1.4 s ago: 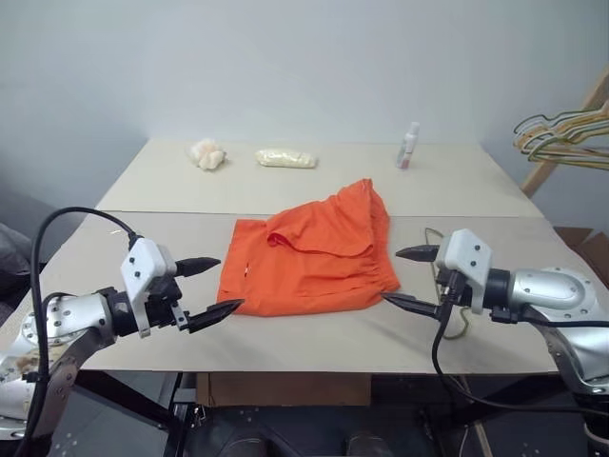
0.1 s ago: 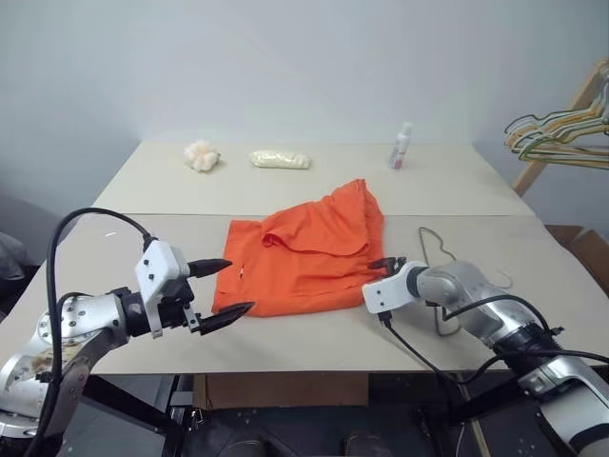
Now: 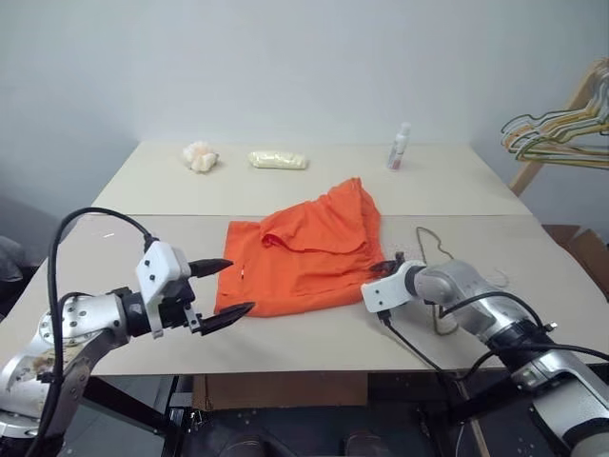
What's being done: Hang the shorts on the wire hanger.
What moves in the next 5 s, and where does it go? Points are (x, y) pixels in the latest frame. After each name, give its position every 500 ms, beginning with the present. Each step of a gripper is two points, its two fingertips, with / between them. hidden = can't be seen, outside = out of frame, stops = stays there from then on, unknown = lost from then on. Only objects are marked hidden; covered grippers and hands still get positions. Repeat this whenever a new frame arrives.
orange shorts: (302, 258) (300, 258) (298, 258) (294, 242) (303, 92) (282, 195) (268, 261) (276, 293) (285, 298) (290, 296) (290, 295)
olive wire hanger: (447, 279) (442, 276) (438, 274) (431, 270) (424, 266) (393, 256) (403, 260) (411, 263) (422, 266) (428, 268) (428, 268)
left gripper: (234, 263)/(256, 304) (231, 277)/(245, 304) (228, 292)/(233, 304) (213, 265)/(213, 269) (200, 44)/(204, 47) (218, 219)/(218, 223) (226, 340)/(226, 344) (228, 377)/(216, 409) (247, 315)/(240, 363) (267, 303)/(263, 356) (269, 307)/(265, 361)
right gripper: (368, 268)/(370, 279) (369, 273)/(370, 281) (369, 278)/(370, 283) (378, 257)/(380, 262) (406, 46)/(403, 52) (371, 181)/(371, 186) (348, 257)/(350, 261) (371, 296)/(372, 310) (421, 287)/(413, 306) (428, 258)/(406, 280) (391, 277)/(387, 297)

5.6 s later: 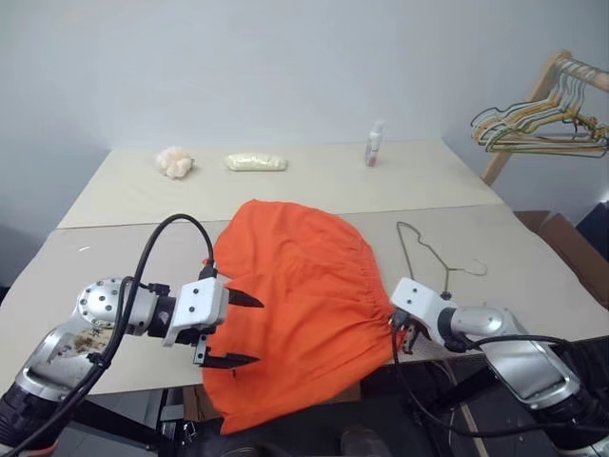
orange shorts: (294, 309) (294, 309) (292, 309) (294, 309) (287, 312) (277, 314) (272, 315) (267, 317) (266, 318) (281, 312) (280, 313)
olive wire hanger: (433, 272) (430, 270) (429, 270) (440, 265) (402, 211) (368, 217) (358, 213) (348, 210) (342, 226) (339, 227) (335, 242)
left gripper: (265, 306)/(260, 359) (264, 296)/(260, 348) (265, 283)/(265, 334) (266, 276)/(268, 328) (273, 207)/(287, 249) (286, 199)/(297, 229) (292, 222)/(298, 239) (298, 246)/(299, 249) (286, 252)/(286, 256) (288, 253)/(288, 257) (283, 264)/(283, 268)
right gripper: (394, 322)/(397, 327) (404, 293)/(411, 316) (431, 280)/(429, 305) (443, 299)/(442, 307) (450, 237)/(450, 241) (424, 221)/(425, 228) (413, 220)/(413, 230) (402, 218)/(402, 232) (410, 198)/(401, 240) (388, 239)/(384, 261) (383, 271)/(383, 276)

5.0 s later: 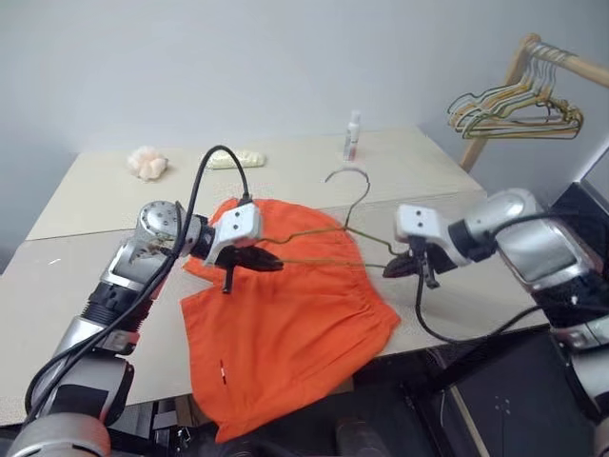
orange shorts: (280, 313) (280, 313) (284, 312) (288, 310) (276, 324) (275, 325) (276, 324) (280, 315) (274, 309) (257, 321) (255, 323)
olive wire hanger: (335, 242) (411, 257) (427, 290) (429, 294) (411, 305) (397, 295) (380, 279) (378, 255) (349, 236) (300, 249) (300, 251)
left gripper: (283, 264)/(283, 268) (269, 227)/(269, 267) (279, 235)/(277, 282) (277, 246)/(274, 295) (274, 249)/(271, 298) (274, 250)/(270, 299) (273, 252)/(269, 301) (270, 252)/(268, 300) (268, 237)/(262, 281) (269, 223)/(255, 262) (255, 253)/(256, 258)
right gripper: (383, 271)/(383, 276) (429, 325)/(428, 328) (432, 356)/(432, 360) (432, 360)/(432, 365) (424, 377)/(424, 381) (406, 359)/(406, 363) (388, 338)/(389, 342) (382, 311)/(383, 314) (373, 285)/(374, 289) (354, 280)/(354, 285) (356, 281)/(355, 286)

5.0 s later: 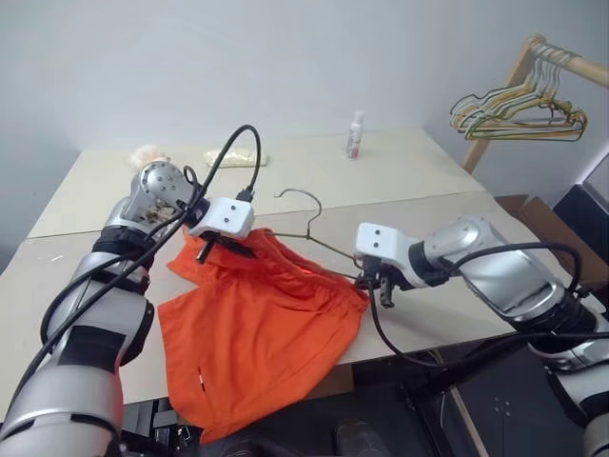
orange shorts: (255, 323) (255, 321) (254, 320) (253, 319) (277, 319) (295, 319) stops
olive wire hanger: (300, 251) (307, 234) (302, 228) (300, 221) (292, 239) (290, 252) (293, 258) (295, 262) (297, 263) (299, 264) (304, 262)
left gripper: (255, 253)/(256, 258) (261, 246)/(262, 249) (258, 244)/(259, 248) (258, 243)/(259, 247) (248, 253)/(249, 257) (243, 259)/(244, 263) (242, 261)/(243, 265) (243, 263)/(244, 267) (247, 265)/(248, 269) (250, 267)/(251, 271) (243, 259)/(245, 271)
right gripper: (356, 281)/(355, 286) (398, 248)/(384, 271) (387, 267)/(376, 285) (339, 309)/(339, 313) (369, 291)/(369, 295) (389, 279)/(389, 283) (392, 282)/(392, 286) (375, 273)/(374, 279) (342, 260)/(338, 270) (309, 247)/(303, 261) (305, 249)/(301, 257)

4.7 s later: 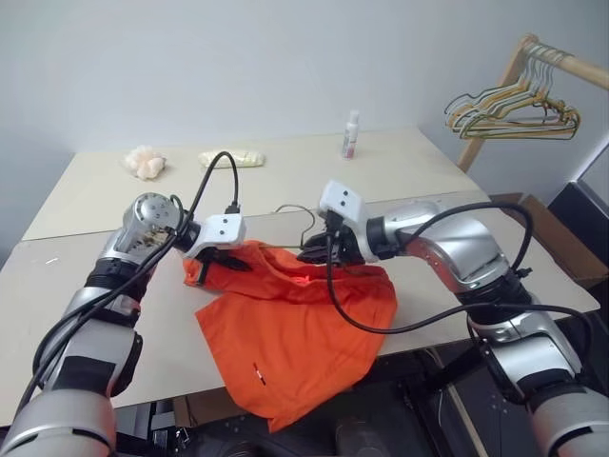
orange shorts: (295, 323) (300, 321) (304, 320) (303, 319) (301, 319) (299, 318) (305, 317) (312, 308) (317, 298) stops
olive wire hanger: (300, 263) (307, 261) (314, 259) (316, 266) (316, 273) (317, 280) (324, 279) (329, 256) (335, 237) (332, 239) (327, 240)
left gripper: (250, 267)/(251, 270) (238, 254)/(241, 271) (226, 241)/(230, 272) (219, 240)/(223, 259) (214, 238)/(217, 249) (208, 235)/(210, 240) (220, 234)/(217, 246) (227, 227)/(216, 258) (234, 217)/(225, 258) (274, 229)/(269, 256) (274, 253)/(276, 259)
right gripper: (301, 248)/(296, 258) (307, 249)/(304, 257) (314, 251)/(313, 255) (318, 259)/(317, 262) (321, 266)/(320, 270) (324, 274)/(324, 278) (331, 273)/(330, 277) (332, 251)/(331, 255) (337, 232)/(336, 235) (332, 235)/(331, 239) (341, 237)/(339, 248)

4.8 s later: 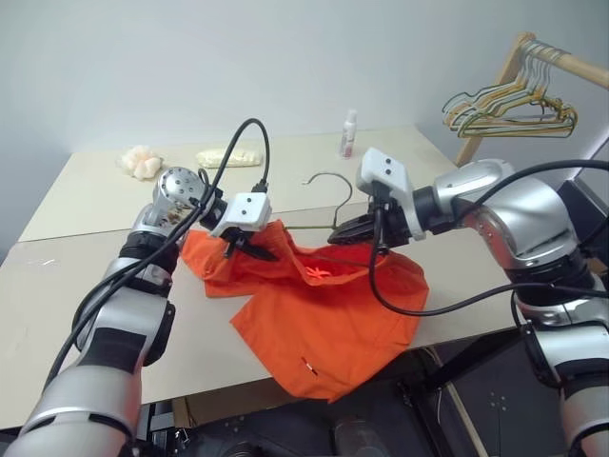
orange shorts: (319, 299) (314, 299) (308, 300) (306, 300) (306, 299) (343, 303) (445, 267) (547, 271) (547, 305) (550, 310) (544, 320)
olive wire hanger: (330, 240) (323, 240) (316, 241) (321, 240) (327, 239) (404, 240) (542, 209) hidden hidden hidden hidden
left gripper: (275, 254)/(278, 260) (272, 252)/(274, 257) (269, 250)/(270, 254) (270, 245)/(273, 254) (265, 233)/(274, 254) (294, 134)/(304, 176) (323, 113)/(351, 144) (323, 119)/(352, 149) (327, 125)/(356, 154) (321, 121)/(352, 150) (286, 166)/(315, 197)
right gripper: (328, 238)/(327, 242) (359, 236)/(356, 258) (390, 233)/(384, 273) (374, 254)/(367, 284) (370, 279)/(370, 284) (409, 308)/(410, 312) (506, 273)/(506, 278) outside outside outside (447, 150)/(400, 179)

